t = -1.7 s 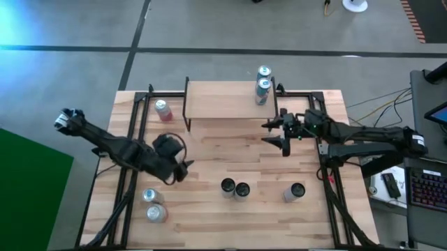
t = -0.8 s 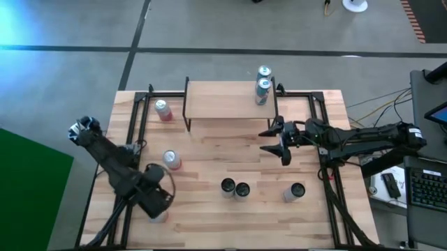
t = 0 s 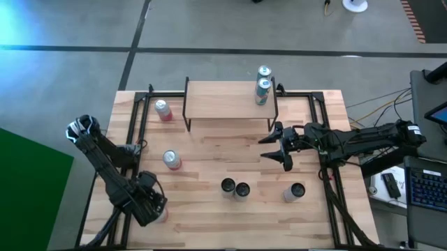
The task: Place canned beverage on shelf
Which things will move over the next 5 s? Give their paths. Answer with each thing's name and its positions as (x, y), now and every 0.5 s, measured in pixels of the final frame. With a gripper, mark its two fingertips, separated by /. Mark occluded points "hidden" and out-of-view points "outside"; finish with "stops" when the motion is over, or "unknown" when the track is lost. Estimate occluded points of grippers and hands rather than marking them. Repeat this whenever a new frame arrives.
teal beverage can: hidden hidden hidden (198, 158) hidden hidden (244, 150) (243, 151) (251, 151) (256, 151) (256, 154)
robot's left gripper: (142, 192)/(156, 199) (148, 188)/(157, 194) (161, 181)/(170, 188) (183, 153)/(193, 159) (211, 140)/(221, 147) (228, 141)/(238, 150) (232, 141)/(241, 150) (230, 131)/(241, 146) (221, 138)/(234, 153) (232, 145)/(241, 160) (242, 148)/(246, 166)
robot's right gripper: (260, 154)/(258, 143) (260, 154)/(258, 143) (261, 158)/(258, 146) (257, 170)/(253, 156) (247, 166)/(245, 147) (237, 158)/(239, 141) (236, 157)/(237, 145) (239, 163)/(237, 152) (256, 162)/(251, 152) stops

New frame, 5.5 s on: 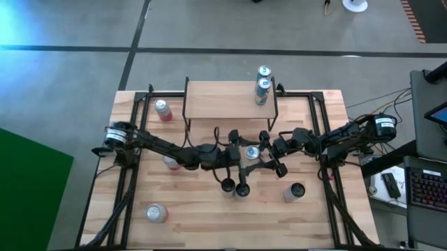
teal beverage can: (251, 155) (256, 154) (258, 152) (258, 136) (256, 111) (255, 104) (260, 102) stops
robot's left gripper: (262, 144)/(265, 162) (260, 144)/(263, 161) (261, 143)/(263, 158) (260, 129)/(262, 141) (260, 98)/(263, 108) (254, 90)/(258, 100) (262, 93)/(265, 102) (264, 92)/(267, 102) stops
robot's right gripper: (254, 166)/(250, 156) (259, 167)/(254, 156) (259, 166)/(253, 155) (254, 156)/(252, 144) (265, 149)/(267, 138) (273, 140)/(275, 129) stops

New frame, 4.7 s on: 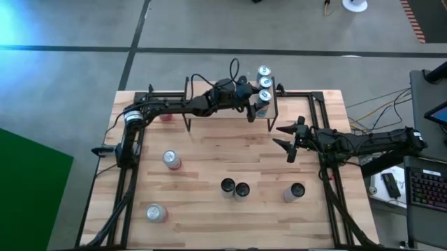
robot's left gripper: (265, 91)/(269, 103) (265, 90)/(269, 103) (267, 87)/(271, 101) (258, 75)/(262, 90) (232, 109)/(236, 123) (219, 125)/(222, 140) (226, 129)/(230, 143) (226, 129)/(230, 143) (226, 129)/(230, 143) (229, 133)/(233, 146) (229, 132)/(233, 145)
robot's right gripper: (273, 139)/(276, 129) (273, 139)/(276, 130) (273, 139)/(276, 130) (273, 139)/(276, 130) (273, 149)/(273, 138) (274, 162)/(269, 151) (274, 152)/(275, 142) (288, 177)/(289, 165) (296, 190)/(298, 176) (299, 198)/(301, 180) (298, 197)/(300, 179)

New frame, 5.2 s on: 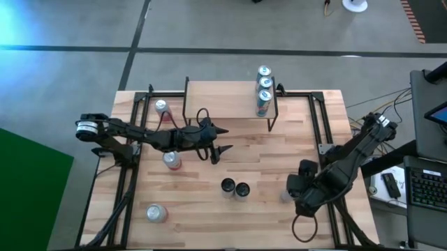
silver can with black top: (291, 194) (291, 194) (290, 192) (272, 174) (254, 154) (247, 146) (247, 147) (245, 148) (243, 149) (240, 149) (239, 143)
robot's left gripper: (229, 132)/(233, 145) (229, 132)/(233, 145) (226, 126)/(232, 139) (229, 131)/(233, 146) (238, 139)/(238, 155) (246, 139)/(247, 155) (247, 139)/(248, 151) (246, 147)/(245, 159) (247, 149)/(246, 162) (247, 147)/(245, 160) (247, 144)/(246, 158)
robot's right gripper: (295, 201)/(297, 183) (296, 200)/(296, 183) (292, 198)/(293, 185) (276, 183)/(280, 171) (260, 154)/(267, 144) (251, 151)/(258, 140) (251, 154)/(257, 141) (256, 165)/(260, 145) (243, 163)/(246, 144) (245, 159)/(248, 139) (238, 154)/(242, 136)

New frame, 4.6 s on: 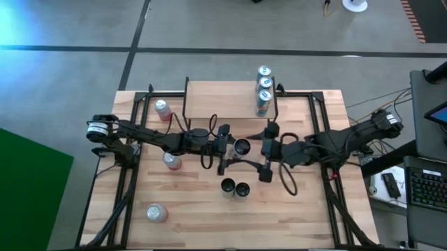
silver can with black top: (240, 149) (239, 142) (239, 135) (240, 116) (243, 91) (243, 82) stops
robot's left gripper: (247, 147)/(246, 160) (247, 143)/(246, 156) (244, 138)/(245, 153) (220, 126)/(222, 140) (217, 126)/(220, 139) (217, 125)/(220, 139) (217, 126)/(220, 139) (216, 126)/(219, 139) (216, 133)/(219, 146) (216, 154)/(216, 169) (215, 158)/(215, 172)
robot's right gripper: (243, 159)/(246, 139) (237, 153)/(240, 138) (237, 145)/(239, 131) (238, 114)/(241, 102) (239, 84)/(243, 74) (240, 76)/(243, 67) (241, 76)/(244, 67) (243, 74)/(247, 62) (253, 72)/(257, 60) (257, 109)/(261, 96) (255, 156)/(256, 142)

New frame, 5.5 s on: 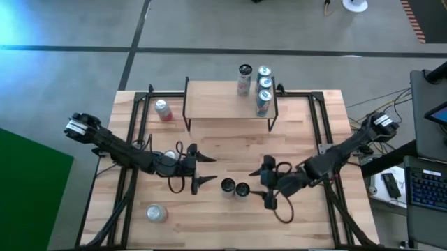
silver can with black top: (242, 192) (242, 192) (243, 189) (248, 176) (248, 140) (244, 108) (243, 94) stops
robot's left gripper: (217, 161)/(218, 176) (218, 158)/(219, 173) (218, 158)/(219, 173) (218, 158)/(219, 173) (221, 152)/(223, 167) (218, 143)/(222, 157) (217, 142)/(221, 156) (217, 143)/(221, 157) (216, 142)/(220, 156) (216, 144)/(220, 157) (211, 149)/(216, 162)
robot's right gripper: (249, 192)/(249, 177) (241, 199)/(242, 181) (238, 192)/(242, 176) (246, 187)/(246, 174) (255, 142)/(254, 128) (243, 104)/(242, 92) (243, 93)/(241, 83) (242, 91)/(241, 82) (244, 90)/(243, 79) (247, 90)/(245, 76) (244, 124)/(239, 108)

